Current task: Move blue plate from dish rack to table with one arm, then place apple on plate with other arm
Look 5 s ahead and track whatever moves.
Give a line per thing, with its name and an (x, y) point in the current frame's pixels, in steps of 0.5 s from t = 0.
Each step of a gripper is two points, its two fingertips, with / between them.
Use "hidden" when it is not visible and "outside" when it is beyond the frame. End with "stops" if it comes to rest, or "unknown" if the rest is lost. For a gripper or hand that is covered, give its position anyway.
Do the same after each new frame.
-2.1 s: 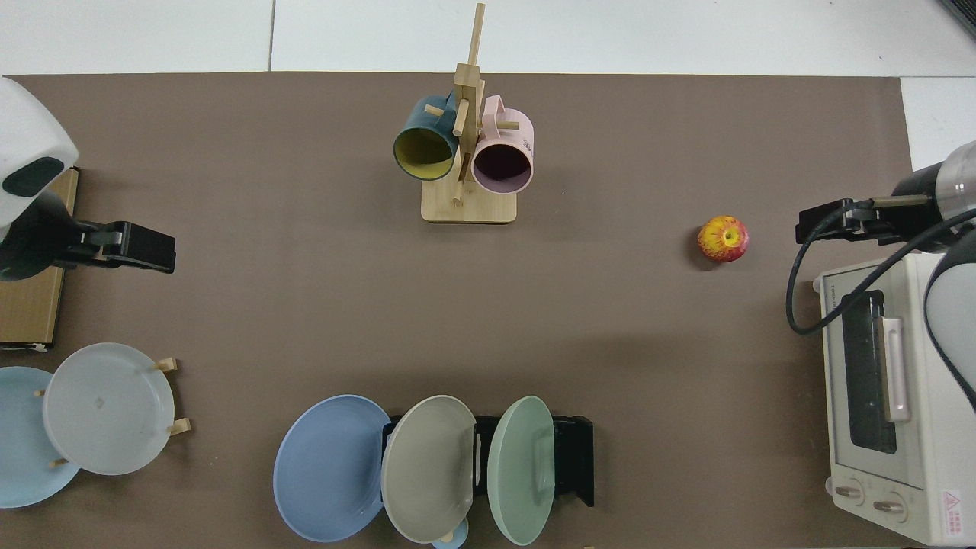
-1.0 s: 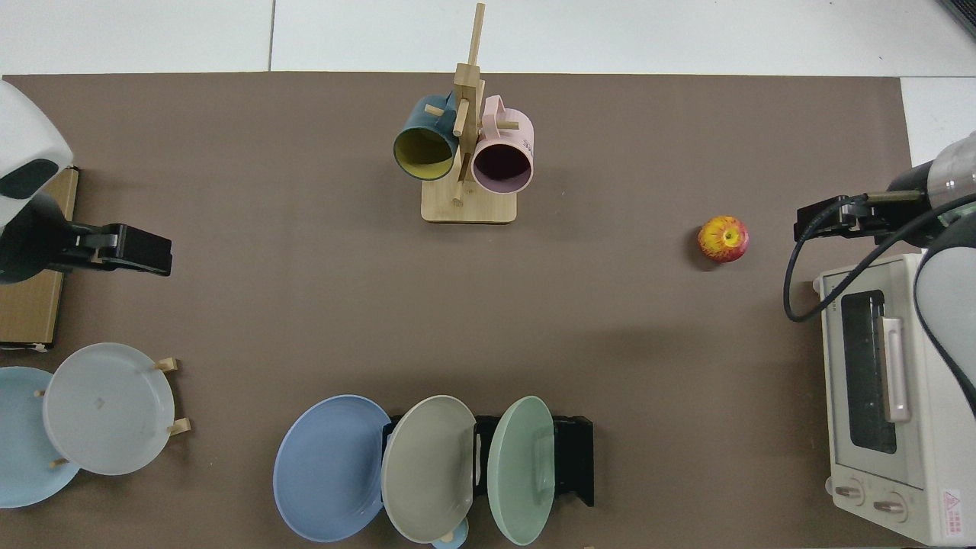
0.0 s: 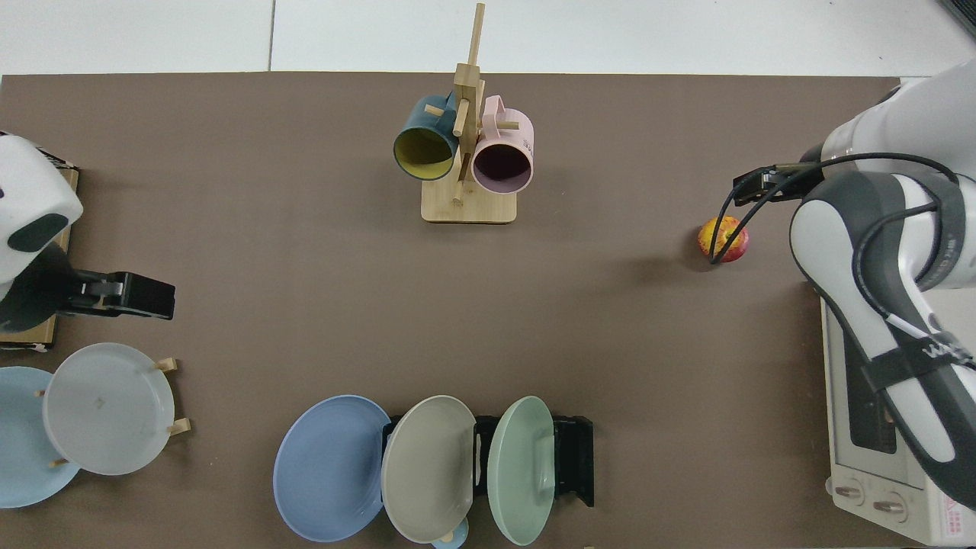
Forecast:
blue plate: (331, 468) (331, 468) (331, 468) (331, 468) (331, 468) (333, 468) (341, 470) (333, 450) (301, 391) (309, 328) (360, 291)
red and yellow apple: (723, 239) (723, 239) (723, 239) (723, 239) (723, 239) (727, 237) (750, 233) (785, 240) (804, 247) stops
robot's left gripper: (167, 309)/(77, 307) (232, 360)/(153, 355) (291, 411)/(224, 403) (315, 454)/(253, 446) (308, 459)/(271, 454) (310, 459)/(280, 454) (304, 462)/(290, 460) (281, 445)/(274, 444) (233, 397)/(228, 396) (224, 314)/(219, 314) (307, 292)/(304, 292)
robot's right gripper: (802, 203)/(740, 201) (772, 209)/(715, 208) (756, 224)/(703, 223) (747, 239)/(696, 237) (741, 241)/(699, 240) (741, 237)/(699, 236) (766, 226)/(719, 225) (804, 239)/(752, 238) (823, 245)/(767, 245) stops

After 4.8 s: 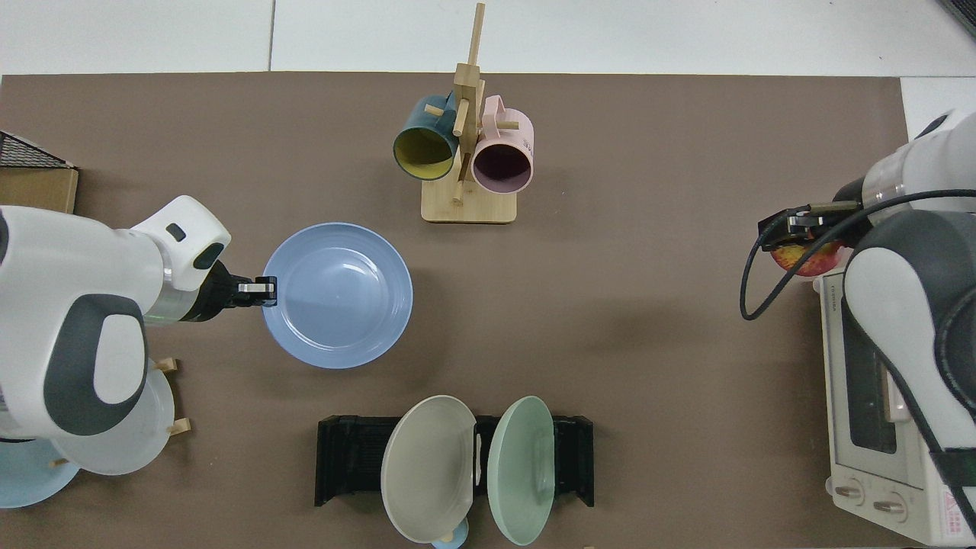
blue plate: (337, 294) (395, 286) (431, 295) (453, 305) stops
red and yellow apple: (807, 249) (806, 249) (794, 253) (750, 266) (706, 276) (654, 290) hidden hidden hidden hidden (456, 329)
robot's left gripper: (276, 298)/(272, 298) (341, 290)/(337, 291) (378, 301)/(375, 302) (402, 312)/(385, 314) (376, 303)/(324, 306) (269, 309)/(198, 305) (223, 277)/(141, 269) (219, 279)/(135, 270) (207, 277)/(121, 270) stops
robot's right gripper: (823, 246)/(767, 245) (823, 246)/(767, 245) (810, 250)/(755, 250) (770, 260)/(715, 263) (725, 266)/(670, 275) (652, 291)/(598, 307) (558, 334)/(504, 349) (493, 333)/(440, 339) (480, 324)/(432, 327) (474, 321)/(429, 322) (475, 330)/(432, 328)

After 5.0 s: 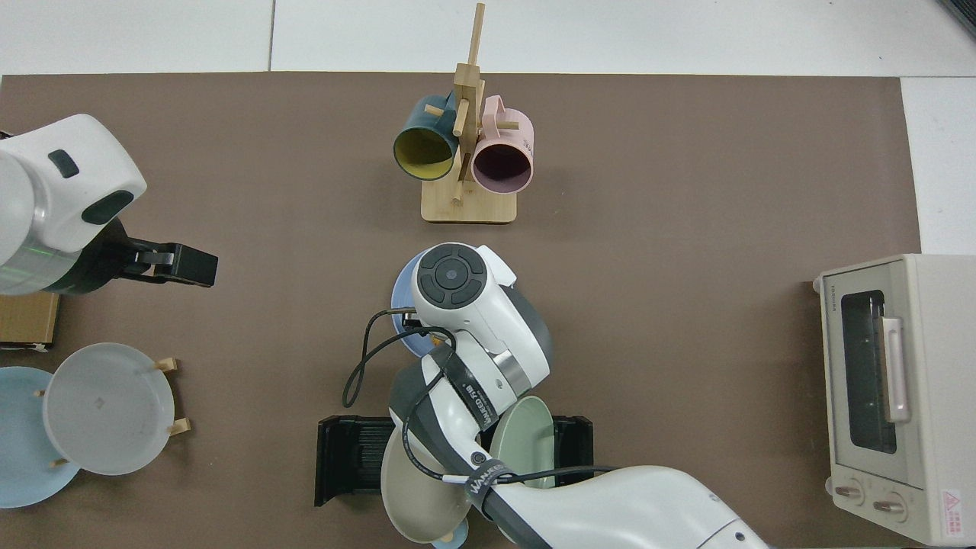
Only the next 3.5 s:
robot's right gripper: (476, 330)/(432, 328) (491, 322)/(436, 319) (536, 280)/(472, 277) (648, 225)/(583, 232) (782, 217)/(713, 234) (861, 227)/(786, 243) (888, 237)/(812, 251) (886, 231)/(809, 244)

